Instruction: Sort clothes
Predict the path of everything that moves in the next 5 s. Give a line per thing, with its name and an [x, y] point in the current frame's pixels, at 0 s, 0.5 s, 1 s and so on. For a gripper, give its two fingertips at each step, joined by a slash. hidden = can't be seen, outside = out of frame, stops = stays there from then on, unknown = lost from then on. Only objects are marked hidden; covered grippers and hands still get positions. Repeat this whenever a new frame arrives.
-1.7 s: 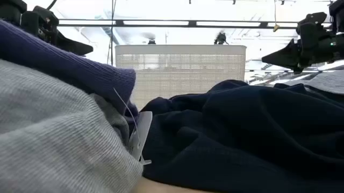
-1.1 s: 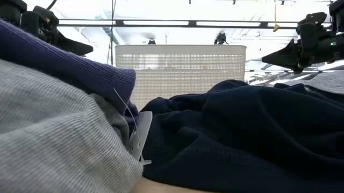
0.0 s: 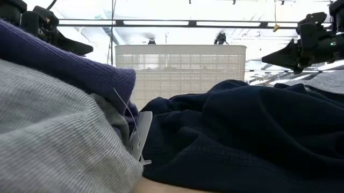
robot's right gripper: [262, 61]/[262, 61] [262, 61]/[262, 61] [262, 61]/[262, 61] [262, 61]/[262, 61] [262, 61]/[262, 61] [262, 56]/[262, 57] [263, 37]/[263, 38] [265, 30]/[265, 30] [243, 6]/[243, 6] outside/[189, 2] [158, 63]/[161, 65]

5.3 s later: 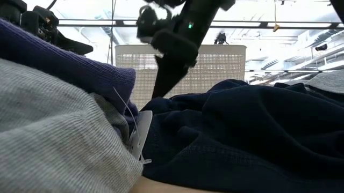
black sock with white stripes: hidden hidden [141, 55] [141, 78] [141, 106] [138, 89] [137, 86] [137, 47] [162, 40] hidden hidden
black sock: hidden hidden [168, 63] hidden hidden [158, 95] hidden hidden hidden hidden hidden
robot's right gripper: [153, 101]/[156, 100] [149, 134]/[150, 132] [152, 47]/[152, 47] [146, 46]/[147, 46] [140, 97]/[141, 97] [138, 64]/[139, 65] [139, 66]/[139, 67] [140, 17]/[140, 17] [172, 46]/[173, 46] [163, 26]/[167, 31] [140, 46]/[144, 50]

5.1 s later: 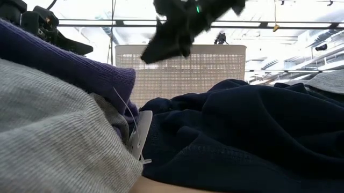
navy garment: [247, 138] [247, 138] [246, 138] [246, 138] [246, 138] [246, 138] [246, 138] [246, 137] [239, 121] [222, 85] [205, 50]
robot's left gripper: [91, 48]/[91, 48] [92, 47]/[92, 46] [92, 43]/[92, 43] [92, 43]/[92, 43] [92, 43]/[92, 43] [92, 43]/[92, 43] [92, 43]/[92, 43] [92, 43]/[92, 43] [92, 43]/[92, 43] [92, 43]/[92, 43] [92, 40]/[92, 40]
robot's right gripper: [142, 61]/[146, 65] [144, 131]/[148, 130] [133, 56]/[133, 56] [171, 18]/[171, 18] [181, 31]/[186, 36] [166, 6]/[168, 17] [165, 60]/[167, 68] [189, 145]/[190, 143] [173, 26]/[174, 26] outside outside

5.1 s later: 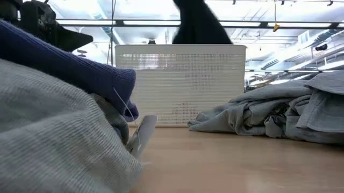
light gray ribbed sock: [60, 134] [60, 134] [60, 134] [60, 134] [60, 134] [60, 134] [60, 134] [63, 133] [70, 131] [76, 129] [131, 67]
purple sock with tag: [69, 68] [69, 68] [69, 68] [69, 68] [69, 68] [69, 68] [69, 68] [72, 71] [79, 79] [87, 88] [127, 111]
robot's left gripper: [91, 38]/[91, 37] [87, 16]/[87, 16] [87, 14]/[87, 14] [96, 13]/[96, 13] outside [129, 5]/[129, 5] [140, 31]/[140, 31] [130, 69]/[131, 59] [109, 142]/[108, 143] [142, 48]/[142, 48] outside
robot's right gripper: outside [199, 48]/[201, 50] [209, 35]/[212, 40] [230, 7]/[232, 14] [257, 18]/[259, 24] [276, 50]/[275, 58] [285, 57]/[283, 65] [287, 55]/[285, 63] [286, 54]/[283, 62] [285, 54]/[282, 62] [283, 53]/[280, 61]

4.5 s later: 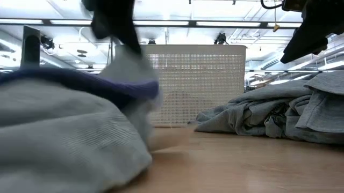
light gray ribbed sock: [76, 129] [131, 67] [170, 20] [157, 36] hidden hidden hidden hidden hidden hidden hidden
purple sock with tag: [87, 88] [127, 111] [160, 129] [160, 129] [160, 129] [160, 129] [160, 129] [160, 129] [162, 129] [170, 130] [170, 130]
purple sock: hidden hidden [139, 124] [139, 124] [139, 124] [139, 124] [139, 124] [139, 124] [141, 124] [148, 125] [148, 125]
teal garment: hidden hidden [33, 114] [33, 114] [33, 114] [33, 114] [35, 118] [38, 123] [69, 73] [135, 43] [164, 21]
robot's left gripper: [142, 48]/[142, 48] outside outside outside [137, 3]/outside outside [31, 50]/[29, 49] outside outside outside outside
robot's right gripper: [285, 54]/[282, 62] [283, 53]/[280, 61] [277, 52]/[274, 58] [277, 53]/[274, 59] [277, 52]/[275, 58] [278, 52]/[275, 59] [278, 51]/[275, 58] [276, 49]/[274, 57] [274, 50]/[272, 57] stops

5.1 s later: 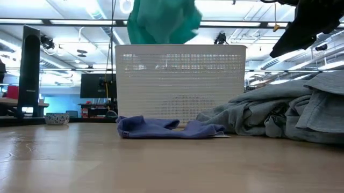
teal garment: [163, 24] [171, 50] hidden hidden hidden hidden hidden hidden hidden hidden hidden
robot's left gripper: outside [176, 30]/[176, 30] [185, 85]/[189, 83] [179, 69]/[184, 66] [172, 11]/[176, 3] [164, 22]/[167, 12] [141, 102]/[145, 98] [145, 122]/[146, 122] outside [171, 2]/[172, 2] [166, 20]/[170, 17]

